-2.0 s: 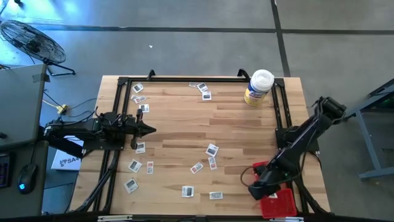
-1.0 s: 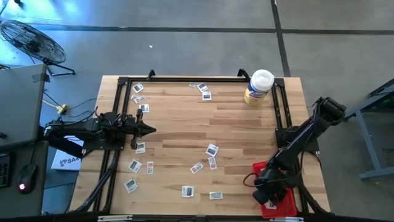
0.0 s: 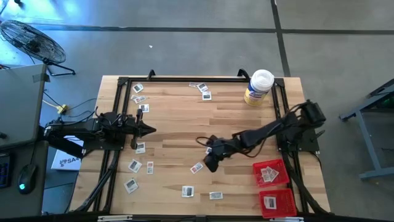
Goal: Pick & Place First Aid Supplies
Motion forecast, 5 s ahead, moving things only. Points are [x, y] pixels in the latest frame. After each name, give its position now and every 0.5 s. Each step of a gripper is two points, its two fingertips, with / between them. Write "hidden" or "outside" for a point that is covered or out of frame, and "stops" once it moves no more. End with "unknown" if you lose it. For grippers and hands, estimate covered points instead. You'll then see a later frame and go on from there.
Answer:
white square packet: [212, 150] [212, 150] [212, 150] [213, 149] [215, 146] [226, 159] [242, 181] [263, 198] [268, 202] stops
robot's right gripper: [204, 161]/[205, 159] [213, 151]/[214, 149] [215, 149]/[217, 145] [217, 147]/[217, 145] [220, 144]/[220, 144] [225, 148]/[225, 148] [244, 176]/[244, 176] [264, 192]/[264, 192] [268, 196]/[268, 196] [266, 204]/[265, 200] [227, 179]/[225, 175]

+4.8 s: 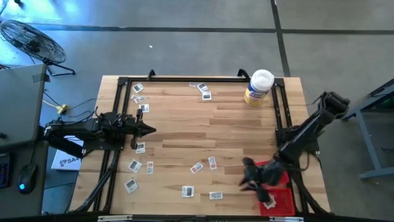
narrow white sachet with grey print: [216, 195] [216, 195] [216, 195] [216, 195] [215, 195] [215, 194] [221, 183] [229, 179] hidden hidden hidden
robot's right gripper: [241, 191]/[239, 187] [221, 184]/[219, 180] [220, 193]/[219, 189] [221, 197]/[219, 192] [221, 196]/[219, 192] [221, 188]/[221, 188] [225, 180]/[225, 180] [235, 177]/[235, 177] [269, 168]/[269, 168] [272, 168]/[272, 168] [266, 173]/[267, 170]

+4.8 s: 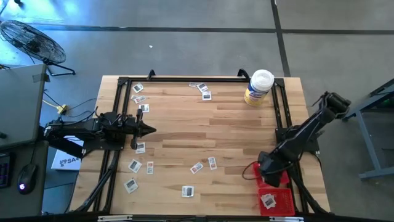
robot's right gripper: [276, 173]/[277, 171] [232, 151]/[232, 148] [215, 132]/[217, 129] [205, 146]/[205, 142] [208, 162]/[207, 154] [213, 159]/[213, 153] [212, 159]/[212, 155] [214, 158]/[213, 154] [215, 154]/[215, 151] stops

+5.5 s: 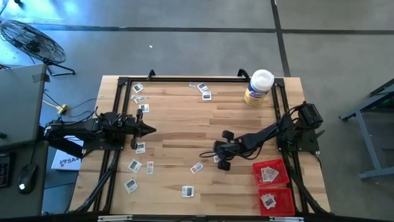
narrow white sachet with red mark: [217, 158] hidden hidden [263, 175] hidden [263, 175] stops
narrow white sachet with red mark: [196, 168] [196, 168] [196, 168] [196, 168] [196, 168] [196, 168] [196, 168] [199, 166] [202, 165] [205, 163] [241, 169]
robot's right gripper: [218, 152]/[218, 152] [217, 152]/[217, 152] [245, 160]/[245, 160] [265, 167]/[265, 167] [256, 168]/[257, 163] [211, 162]/[211, 157] [198, 166]/[198, 160] [198, 167]/[198, 161] [199, 161]/[199, 161] [203, 161]/[203, 161] [245, 166]/[245, 165]

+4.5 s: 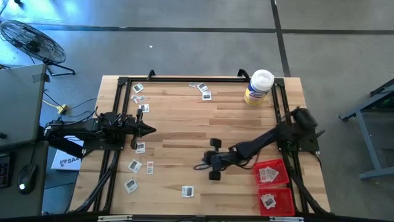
narrow white sachet with red mark: [205, 163] [241, 169] [262, 173] [261, 175] [261, 176] [261, 176] [261, 176] [261, 176] [261, 176] [261, 176] hidden
white square packet: [188, 192] [188, 192] [188, 192] [188, 192] [188, 192] [188, 192] [188, 192] [188, 192] [188, 192] [188, 189] [214, 188]
robot's right gripper: [203, 161]/[203, 161] [245, 166]/[245, 165] [265, 163]/[265, 163] [261, 169]/[262, 165] [225, 169]/[225, 164] [205, 168]/[204, 164] [192, 194]/[188, 187] [193, 202]/[189, 196] [192, 200]/[190, 195] [191, 190]/[191, 190] [201, 189]/[201, 189]

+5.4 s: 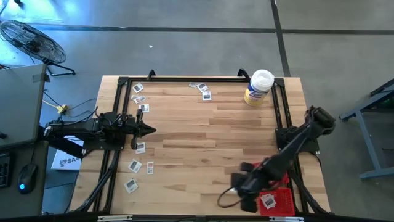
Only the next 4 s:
white square packet: [236, 188] hidden hidden [272, 206] stops
robot's right gripper: [239, 192]/[239, 192] [269, 202]/[269, 202] [272, 206]/[272, 206] [271, 211]/[274, 208] [224, 153]/[225, 149] [204, 115]/[206, 112] [200, 102]/[204, 98] [203, 100]/[207, 96] [204, 117]/[207, 112]

